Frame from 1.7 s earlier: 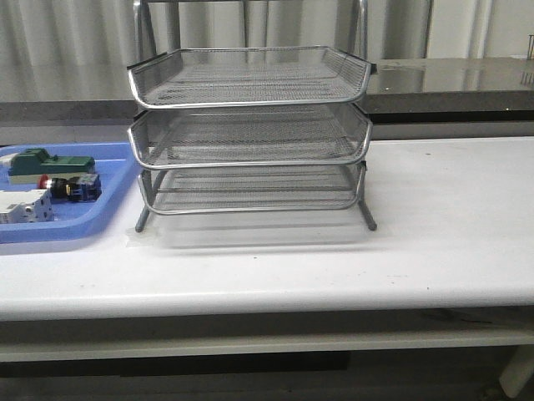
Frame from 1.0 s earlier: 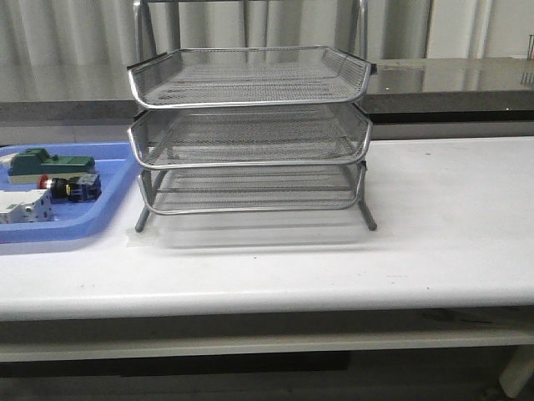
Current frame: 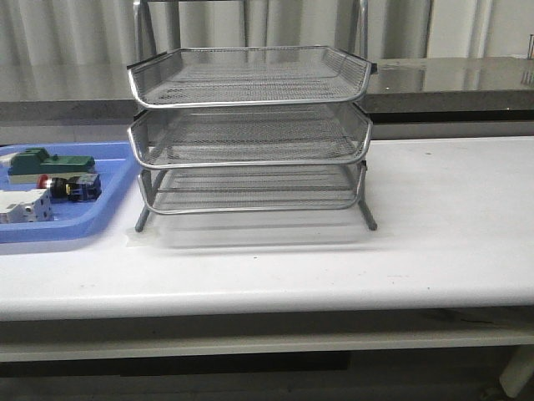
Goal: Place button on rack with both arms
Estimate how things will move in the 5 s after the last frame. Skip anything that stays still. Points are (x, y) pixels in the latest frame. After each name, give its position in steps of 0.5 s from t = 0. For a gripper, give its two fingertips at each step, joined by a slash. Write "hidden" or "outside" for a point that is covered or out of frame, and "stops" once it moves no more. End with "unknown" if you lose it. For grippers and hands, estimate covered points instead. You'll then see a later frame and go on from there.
silver mesh tray: (249, 136) (249, 136) (249, 136) (249, 136) (249, 136) (249, 136) (249, 136) (249, 136) (247, 135) (247, 147) (247, 158)
robot's right gripper: outside outside outside outside (475, 101)/(518, 139) (375, 117)/(405, 148) (338, 139)/(365, 167) (337, 136)/(353, 153) (342, 149)/(347, 154) (355, 169)/(360, 174) (379, 190)/(384, 195)

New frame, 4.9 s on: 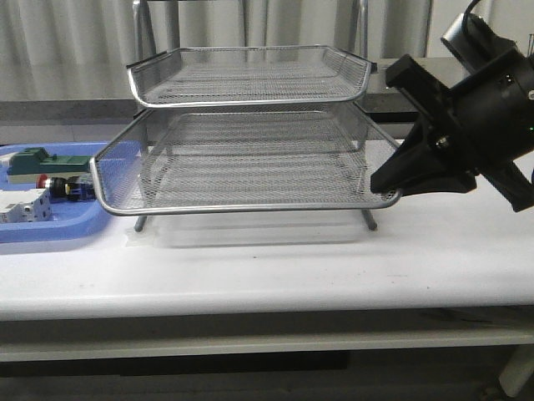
robot's right gripper: (378, 187)/(383, 192) (376, 193)/(389, 205) (395, 154)/(427, 177) outside outside outside stops

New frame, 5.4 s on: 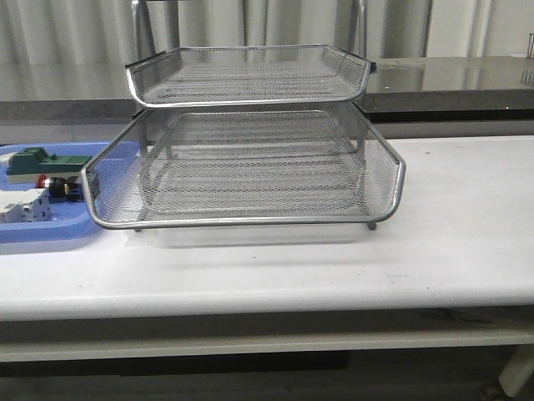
red-capped push button: (69, 187) (69, 187) (69, 187) (69, 187) (69, 187) (67, 186) (60, 169) (45, 104) (67, 62) (118, 49) (198, 87)
robot's left gripper: outside outside/(8, 34) (38, 94)/(65, 108) (54, 160)/(73, 178) (63, 165)/(78, 186) (66, 185)/(79, 203) (69, 184)/(76, 194) (52, 105)/(61, 113) (12, 30)/(27, 36) (71, 27)/(86, 31) (213, 86)/(227, 92)

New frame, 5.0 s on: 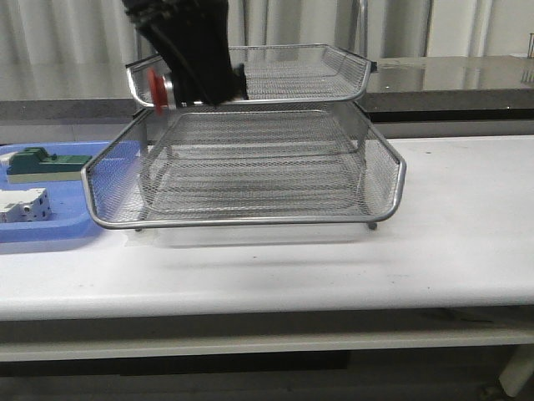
red-capped push button: (198, 87) (244, 160) (244, 160) (245, 165) (245, 170) (245, 175) stops
robot's left gripper: (213, 86)/(227, 92) (262, 162)/(276, 171) (261, 162)/(278, 174) (261, 144)/(289, 159) (232, 67)/(267, 79) (33, 39)/(68, 45) outside outside outside stops

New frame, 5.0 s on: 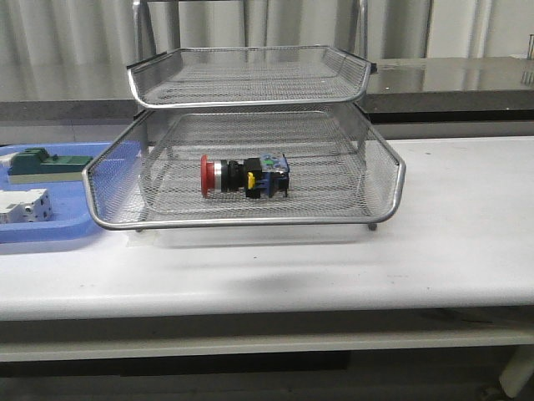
red-capped push button: (245, 175) (245, 175) (245, 175) (245, 175) (245, 175) (247, 172) (250, 139) (250, 132) stops
silver mesh tray: (244, 165) (244, 165) (244, 165) (244, 165) (244, 165) (246, 161) (249, 138) (249, 132) stops
robot's right gripper: outside outside outside (484, 200)/(484, 200) (318, 272)/(318, 272) (263, 275)/(263, 275) (282, 200)/(282, 200) (294, 184)/(294, 184) (332, 117)/(332, 117) (521, 50)/(521, 50) outside

